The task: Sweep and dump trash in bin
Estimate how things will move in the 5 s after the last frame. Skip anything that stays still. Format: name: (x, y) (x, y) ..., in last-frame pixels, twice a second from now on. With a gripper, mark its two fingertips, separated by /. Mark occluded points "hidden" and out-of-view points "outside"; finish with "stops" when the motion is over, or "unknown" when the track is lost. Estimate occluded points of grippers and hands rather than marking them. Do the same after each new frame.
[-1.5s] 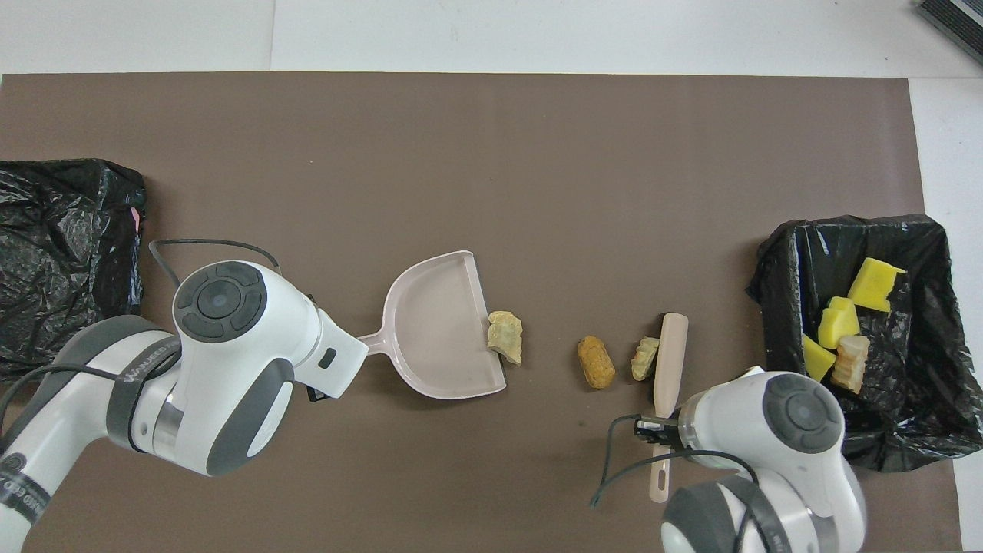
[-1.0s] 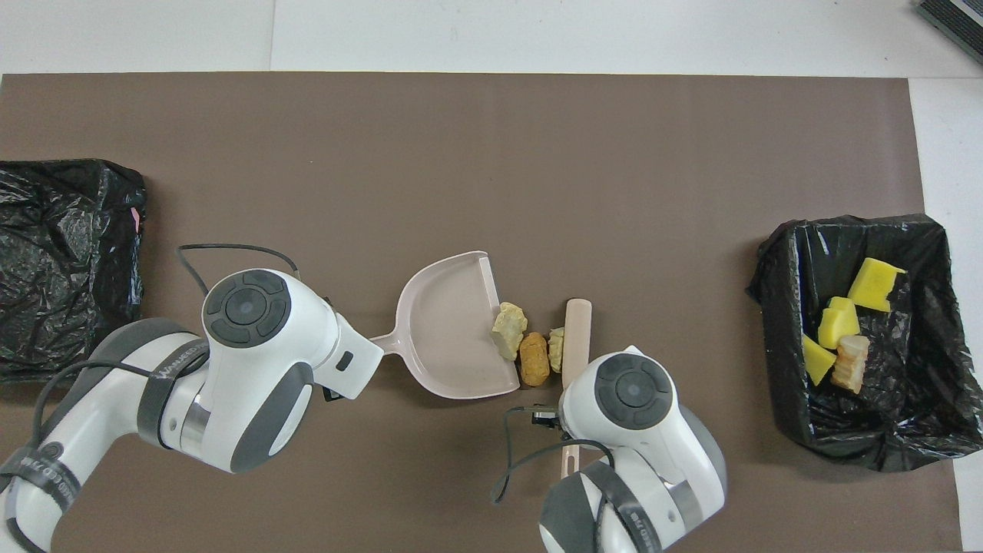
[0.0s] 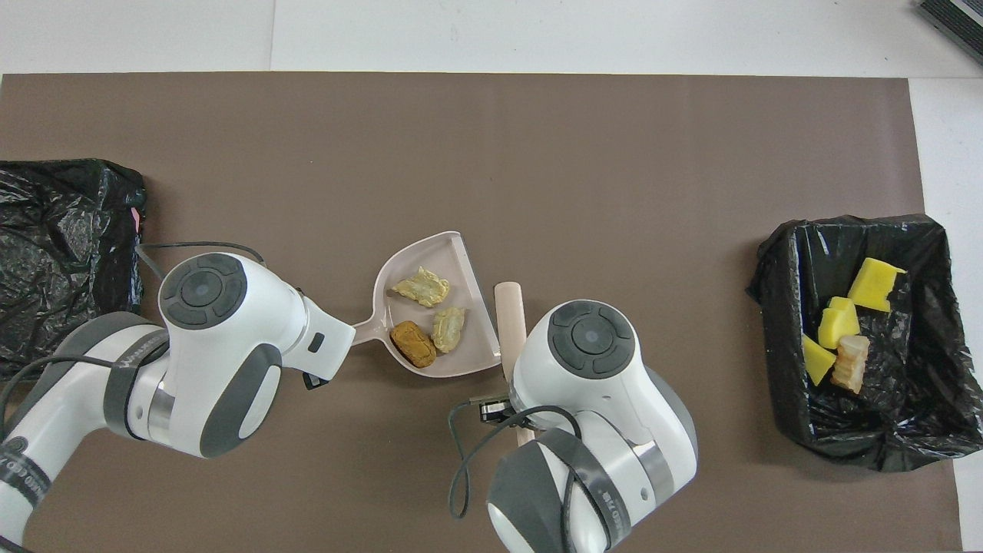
pale pink dustpan: (425, 307) (367, 274) (308, 241) (250, 207) (127, 220) (10, 253) (0, 290) (0, 303) (0, 307) hidden (6, 256)
beige hand brush: (519, 376) (491, 404) (463, 432) (435, 459) stops
pale yellow dumpling: (421, 287) (358, 254) (295, 222) (231, 189) (111, 199) (0, 220) hidden hidden hidden hidden hidden
brown nugget: (413, 343) (359, 311) (304, 279) (250, 247) (123, 267) (6, 296) hidden hidden (35, 301) (45, 315) (45, 315)
small pale dumpling: (448, 327) (392, 290) (336, 253) (279, 217) (152, 232) (28, 255) hidden hidden (5, 266) (8, 293) (8, 293)
robot's left gripper: (327, 355)/(321, 335) (271, 327)/(260, 308) (243, 316)/(231, 298) (150, 293)/(133, 277) outside outside outside outside outside outside outside
robot's right gripper: (530, 417)/(513, 418) (517, 422)/(500, 425) (450, 497)/(434, 500) (450, 500)/(433, 502) (506, 425)/(442, 427) (616, 331)/(551, 348) (744, 262)/(682, 290) (850, 226)/(782, 252) (926, 224)/(852, 231) (944, 249)/(862, 249) (941, 256)/(859, 256)

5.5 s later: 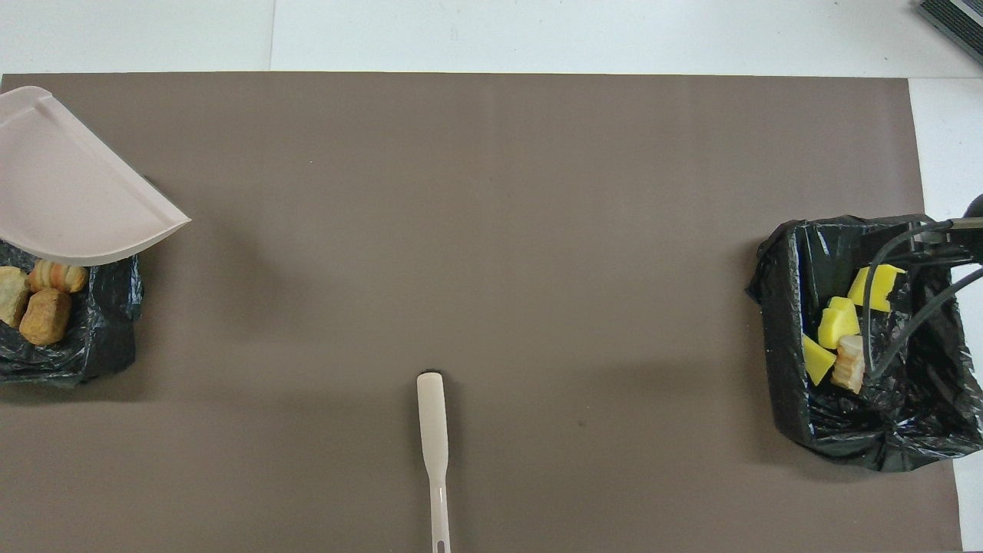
pale pink dustpan: (64, 184) (252, 198) (385, 216) (442, 232) (455, 241) stops
robot's left gripper: outside (183, 288)/(154, 279) (355, 295)/(330, 290) (436, 310)/(415, 307) (448, 320)/(427, 319) (446, 320)/(404, 320) (331, 275)/(264, 278) (186, 290)/(103, 286) (98, 299)/outside (67, 297)/outside (71, 302)/outside

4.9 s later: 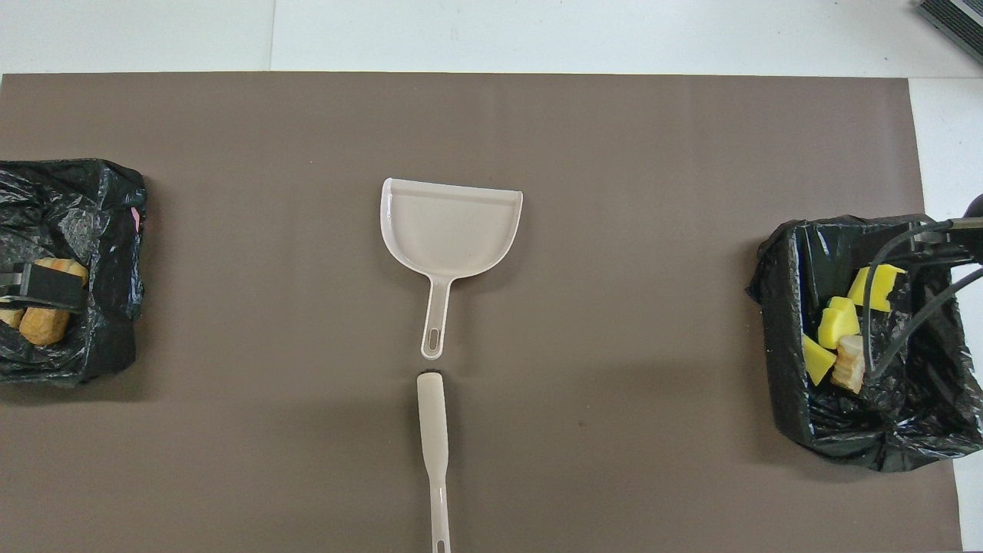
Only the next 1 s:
robot's left gripper: (74, 301)/outside (78, 291)/outside (80, 280)/outside

